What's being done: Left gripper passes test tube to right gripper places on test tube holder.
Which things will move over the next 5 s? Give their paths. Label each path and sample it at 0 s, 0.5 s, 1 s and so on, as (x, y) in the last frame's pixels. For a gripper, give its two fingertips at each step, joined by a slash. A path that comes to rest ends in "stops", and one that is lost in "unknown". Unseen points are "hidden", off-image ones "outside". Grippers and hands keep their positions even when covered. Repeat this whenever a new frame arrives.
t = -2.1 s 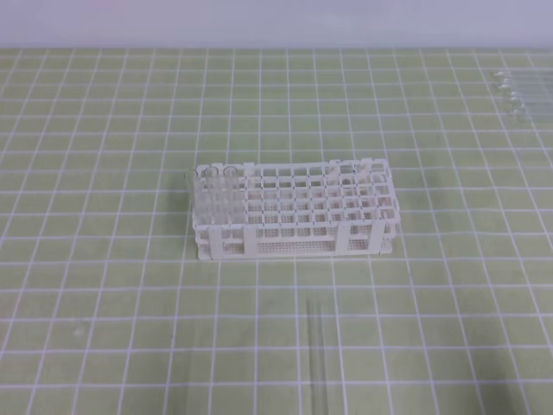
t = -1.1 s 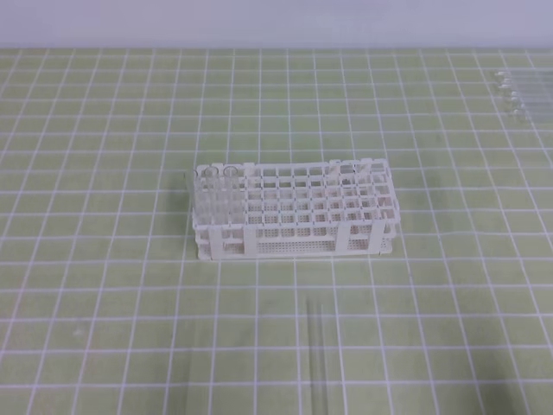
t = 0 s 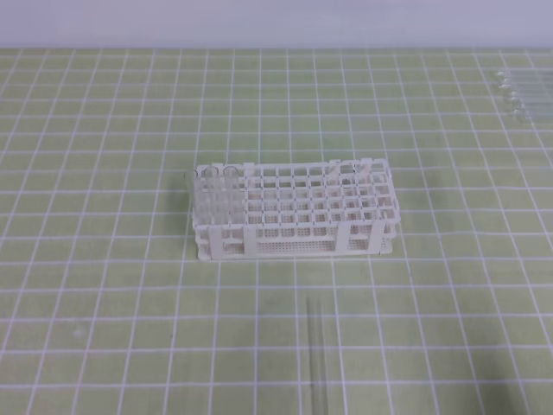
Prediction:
clear glass test tube: (317, 361) (317, 361) (317, 361) (317, 361) (317, 361) (317, 361) (317, 361) (315, 361) (322, 335) (332, 303) (335, 314)
left gripper: outside outside outside (289, 361)/(323, 361) (291, 373)/(329, 376) (294, 393)/(338, 403) (288, 404)/(335, 413) (295, 410)/(323, 413) (297, 381)/(315, 386) (295, 340)/(310, 350) (300, 346)/(315, 364)

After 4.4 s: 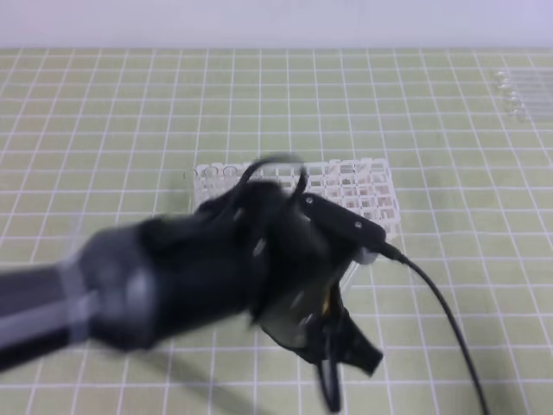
clear glass test tube: (332, 301) (335, 311) (343, 319) (365, 316) (372, 329) (422, 345) hidden hidden hidden (532, 381) (535, 384)
left gripper: (294, 339)/(309, 348) (299, 345)/(314, 361) (308, 348)/(323, 372) (333, 345)/(347, 370) (338, 356)/(353, 380) (393, 373)/(407, 399) (423, 389)/(437, 405) (453, 404)/(466, 411) (479, 413)/(491, 413) (487, 411)/(499, 413) (494, 409)/(503, 413)
right gripper: outside outside outside outside outside outside outside outside (501, 377)/(532, 318) (498, 381)/(528, 324) (504, 370)/(526, 329)

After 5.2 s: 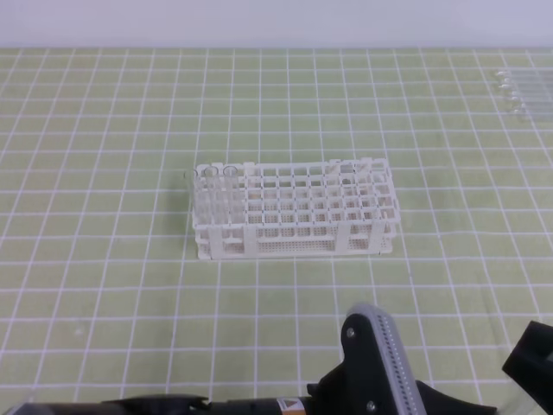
clear glass test tube: (537, 386) (540, 380) (523, 393) (522, 370) (524, 339) (508, 281) (494, 261) (495, 264) (496, 266) (484, 183) (420, 134)
left gripper: (496, 409)/(505, 413) (500, 406)/(507, 413) (481, 370)/(501, 413) (413, 346)/(443, 399) (237, 336)/(247, 352) (100, 349)/(110, 365) (108, 379)/(116, 392) (107, 377)/(116, 390) stops
right gripper: (509, 361)/(525, 331) (516, 351)/(535, 321) (505, 365)/(522, 335) (523, 336)/(543, 308) (523, 302)/(543, 278) (501, 242)/(519, 218) (483, 224)/(499, 201) (483, 227)/(498, 204) (482, 231)/(498, 208) (483, 131)/(506, 112) (419, 81)/(443, 66)

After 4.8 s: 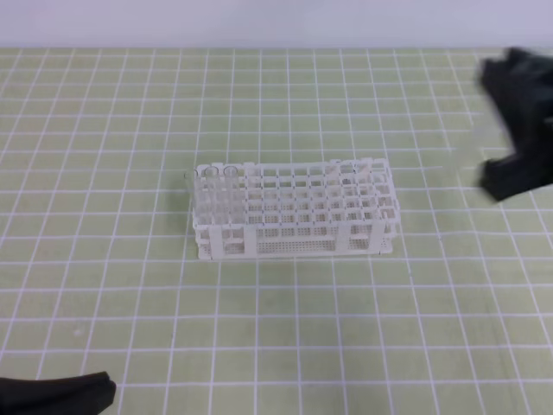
clear glass test tube: (477, 133) (335, 136) (279, 138) (264, 159) (255, 172) (251, 178) (248, 182) (247, 182) (247, 179) (248, 185) (251, 188)
right gripper: (484, 71)/(512, 54) (322, 96)/(341, 82) (259, 98)/(276, 85) (243, 124)/(258, 110) (233, 139)/(246, 124) (225, 146)/(239, 131) (219, 150)/(232, 135) (218, 150)/(231, 135) (219, 147)/(232, 131) (221, 155)/(234, 140) (226, 154)/(241, 139)

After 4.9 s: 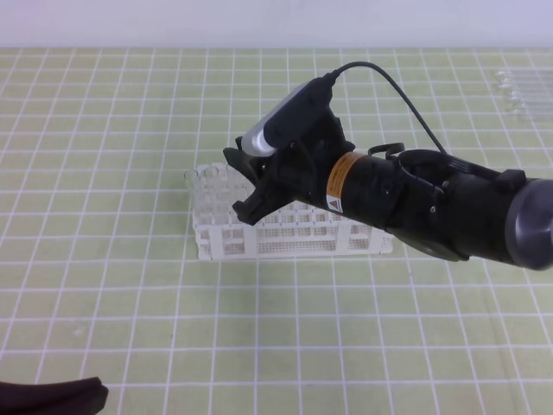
clear glass test tube: (251, 187) (254, 200) (256, 204) stops
left gripper: (98, 380)/(107, 392) (98, 380)/(107, 392) (98, 380)/(107, 392) (98, 380)/(107, 392) (98, 380)/(107, 392) (99, 380)/(107, 392) (99, 380)/(108, 391) (99, 379)/(108, 391) (99, 379)/(108, 391) (99, 379)/(108, 391) (73, 328)/(85, 343)
right gripper: (226, 154)/(239, 140) (222, 156)/(253, 134) (269, 85)/(306, 64) (489, 81)/(521, 61) outside outside outside outside outside outside outside

